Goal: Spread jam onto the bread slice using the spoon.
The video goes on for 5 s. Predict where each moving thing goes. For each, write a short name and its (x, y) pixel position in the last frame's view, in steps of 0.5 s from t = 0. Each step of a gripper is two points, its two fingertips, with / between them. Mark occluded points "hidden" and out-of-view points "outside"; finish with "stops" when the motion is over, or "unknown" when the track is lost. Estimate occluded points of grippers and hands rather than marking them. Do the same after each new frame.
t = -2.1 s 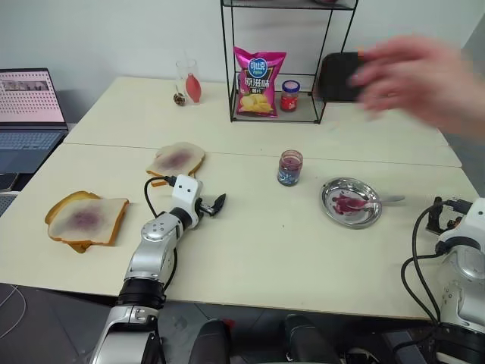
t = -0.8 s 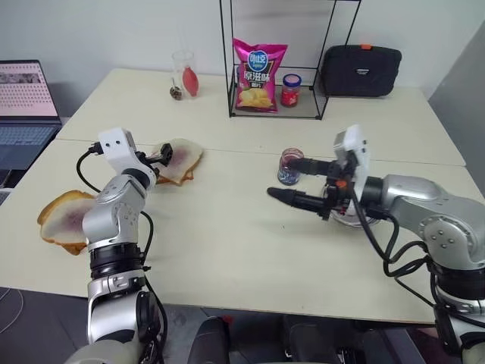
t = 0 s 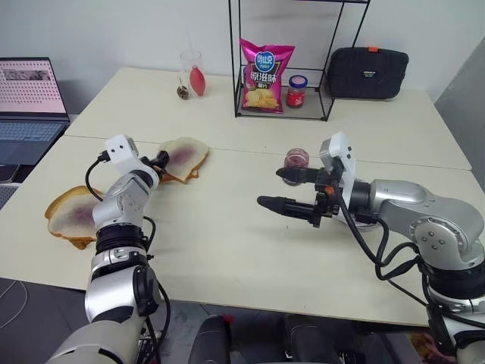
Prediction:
bread slice with purple stain: (178, 160) (178, 160) (178, 160) (178, 160) (178, 160) (178, 160) (178, 160) (187, 155) (205, 158) (206, 215) (197, 209)
left gripper: (165, 152)/(155, 162) (157, 149)/(154, 158) (172, 108)/(168, 115) (182, 155)/(163, 155) (197, 187)/(165, 182) (198, 176)/(171, 172) (185, 174)/(172, 170) (188, 166)/(185, 163) (213, 157)/(211, 153) (250, 184)/(247, 180) (234, 182)/(228, 178)
right gripper: (257, 199)/(276, 172) (258, 193)/(277, 166) (279, 190)/(299, 164) (281, 192)/(301, 168) (282, 193)/(303, 170) (283, 190)/(303, 167) (284, 188)/(305, 166) (287, 184)/(308, 163) (292, 178)/(314, 158) (297, 174)/(320, 154) (297, 175)/(321, 155)

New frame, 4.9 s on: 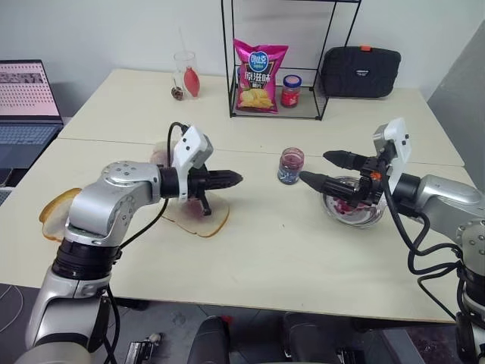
bread slice with purple stain: (197, 209) (198, 209) (206, 209) (244, 211) (270, 214) stops
clear plastic spoon: (371, 200) (371, 200) (371, 200) (371, 200) (371, 200) (371, 200) (371, 200) (371, 200) (374, 200) (380, 195) (346, 164)
left gripper: (242, 179)/(239, 175) (200, 194)/(184, 190) (185, 208)/(163, 204) (233, 219)/(214, 210) (261, 223)/(245, 206) (273, 202)/(263, 171) (294, 193)/(290, 156) (302, 199)/(299, 161) (300, 202)/(296, 165) (301, 204)/(296, 166) (272, 191)/(264, 156)
right gripper: (299, 174)/(323, 155) (289, 178)/(311, 158) (285, 179)/(307, 160) (294, 178)/(319, 158) (313, 177)/(335, 159) (372, 177)/(375, 169) (392, 190)/(393, 184) (374, 192)/(374, 183) (380, 185)/(380, 178) (391, 184)/(392, 179) (353, 148)/(354, 143)

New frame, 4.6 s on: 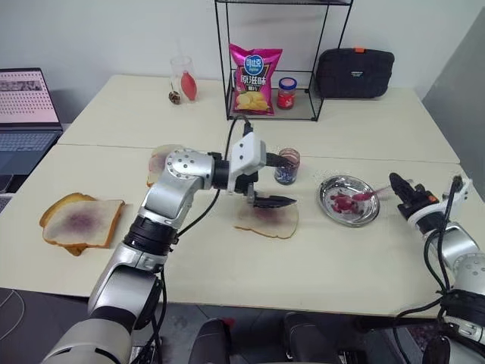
clear plastic spoon: (380, 190) (338, 158) (302, 136) (296, 152) (298, 149) (313, 138) (290, 135) (265, 184) (262, 180) (276, 192) (300, 186)
left gripper: (297, 201)/(293, 163) (266, 188)/(257, 154) (242, 177)/(228, 147) (242, 177)/(228, 148) (244, 177)/(229, 147) (249, 174)/(235, 143) (236, 190)/(224, 159) (224, 209)/(215, 177) (221, 218)/(213, 185) (223, 219)/(217, 186) (230, 215)/(225, 182)
right gripper: (391, 178)/(392, 173) (344, 140)/(345, 135) (303, 116)/(303, 111) (289, 139)/(290, 136) (296, 135)/(298, 132) (319, 121)/(321, 117) (295, 109)/(296, 105) (251, 168)/(253, 165) (251, 163)/(253, 160) (273, 176)/(275, 172) (301, 169)/(302, 165)

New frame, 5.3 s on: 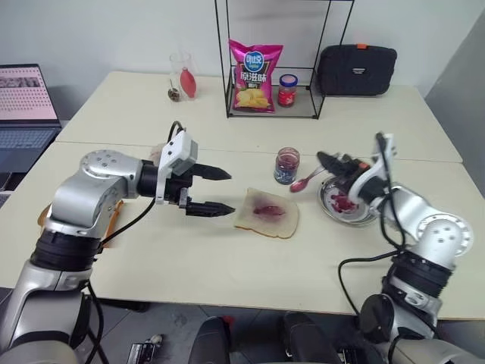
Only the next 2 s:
clear plastic spoon: (313, 174) (374, 187) (369, 195) stops
left gripper: (236, 210)/(232, 177) (263, 213)/(270, 177) (262, 214)/(269, 179) (260, 215)/(266, 180) (258, 216)/(263, 181)
right gripper: (317, 155)/(318, 152) (382, 171)/(383, 166) (368, 173)/(370, 169) (366, 180)/(366, 174) (366, 188)/(365, 179)

